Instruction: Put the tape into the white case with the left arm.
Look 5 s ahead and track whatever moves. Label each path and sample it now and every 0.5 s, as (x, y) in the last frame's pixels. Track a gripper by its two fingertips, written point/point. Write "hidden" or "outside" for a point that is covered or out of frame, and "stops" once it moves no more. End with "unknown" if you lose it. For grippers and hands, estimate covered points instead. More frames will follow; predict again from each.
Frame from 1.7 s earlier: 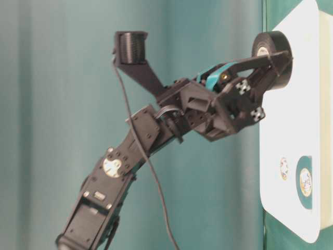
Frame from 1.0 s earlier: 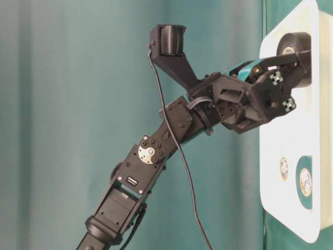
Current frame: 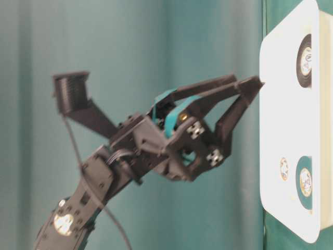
robot's left gripper: (225, 76)/(250, 79) (213, 123)/(234, 131) (201, 181)/(222, 199) (207, 239)/outside outside outside outside outside (317, 192)/outside outside outside

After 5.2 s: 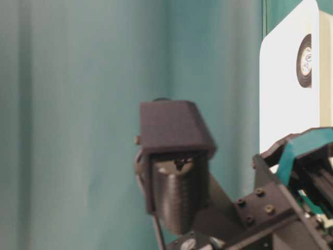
blue tape roll: hidden hidden hidden hidden hidden hidden hidden (288, 118) (295, 117) (304, 116) (311, 115)
robot's left gripper: outside outside outside outside outside outside (283, 120)/(292, 125) (265, 116)/(272, 116) (271, 120)/(278, 119) (264, 122)/(282, 121) (249, 139)/(267, 143)

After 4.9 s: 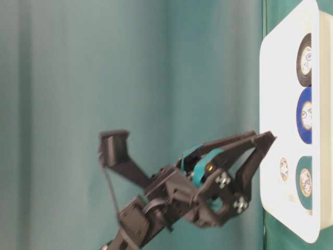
robot's left gripper: (251, 134)/(269, 137) (246, 161)/(264, 172) (230, 207)/(248, 231) outside outside outside outside (229, 208)/(249, 240) (268, 150)/(297, 174) (301, 78)/outside outside

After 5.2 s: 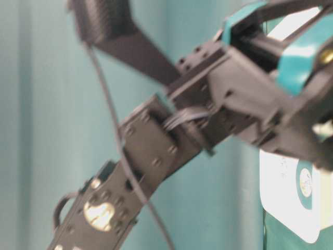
yellow tape roll: hidden hidden hidden hidden hidden hidden hidden (280, 56) (258, 72) (272, 76) (289, 72)
robot's left gripper: outside outside outside outside outside outside (328, 6)/outside (277, 57)/(288, 58) (263, 72)/(272, 71) (263, 72)/(272, 70) (252, 71)/(284, 67)

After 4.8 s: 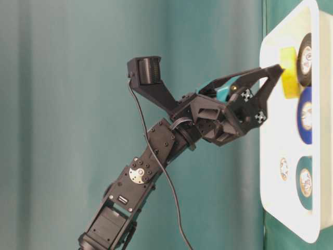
robot's left gripper: (254, 69)/(278, 66) (252, 69)/(285, 65) (240, 72)/(273, 71) (226, 117)/(252, 123) (218, 176)/(242, 196) (218, 233)/outside (223, 246)/outside (253, 241)/outside (286, 231)/outside outside outside

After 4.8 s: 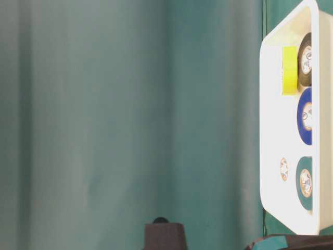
red tape roll: hidden hidden hidden hidden hidden (329, 215) (309, 199) (277, 168) (256, 135) (265, 129) (272, 126)
robot's left gripper: outside outside outside outside outside outside (332, 215)/outside (270, 164)/(279, 167) (260, 129)/(268, 129) (258, 121)/(265, 120) (251, 121)/(277, 117)

